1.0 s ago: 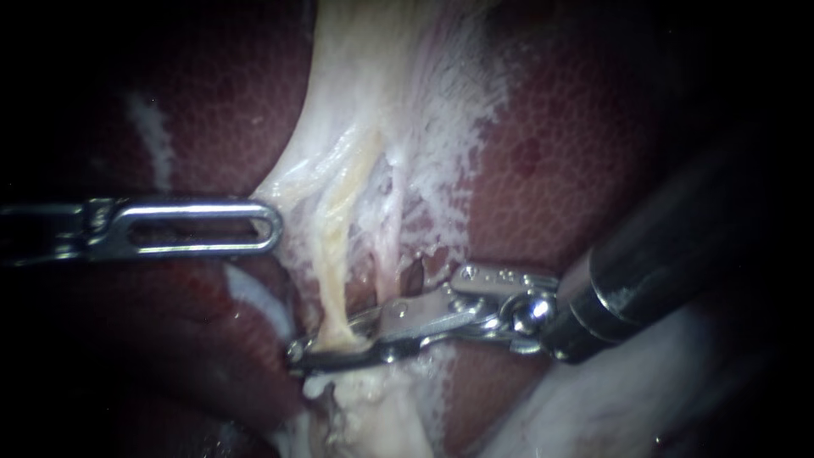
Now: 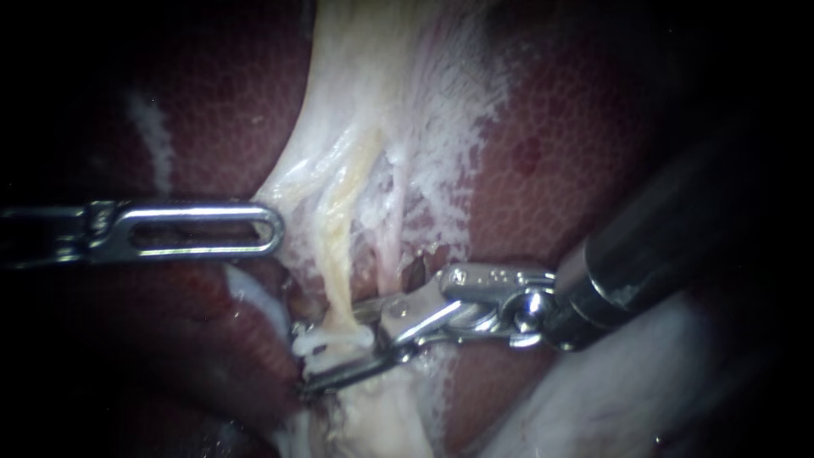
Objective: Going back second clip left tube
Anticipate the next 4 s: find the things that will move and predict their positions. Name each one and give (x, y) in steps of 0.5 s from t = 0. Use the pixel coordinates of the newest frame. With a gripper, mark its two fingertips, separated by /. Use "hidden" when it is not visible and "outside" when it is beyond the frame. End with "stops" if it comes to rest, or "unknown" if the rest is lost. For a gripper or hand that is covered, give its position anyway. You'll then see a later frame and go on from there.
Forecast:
white surgical clip: (332, 341) (337, 336) (341, 334) (343, 338) (345, 340) (347, 341) (355, 339) (362, 338) (366, 337)
yellowish tube (duct): (336, 239) (336, 237) (337, 236) (338, 237) (340, 238) (345, 239) (358, 239) (371, 238) (379, 238)
left gripper: (282, 226)/(279, 234) (282, 228)/(279, 235) (282, 228)/(279, 235) (283, 229)/(279, 236) (285, 231)/(281, 238) (292, 234)/(288, 241) (316, 238)/(311, 246) (339, 243)/(335, 250) (354, 246)/(348, 253)
right gripper: (294, 326)/(303, 388) (290, 313)/(307, 387) (311, 302)/(322, 380) (371, 285)/(381, 366) (431, 250)/(440, 336) (477, 214)/(484, 304) (481, 214)/(489, 304) (485, 214)/(493, 303) (487, 214)/(496, 303)

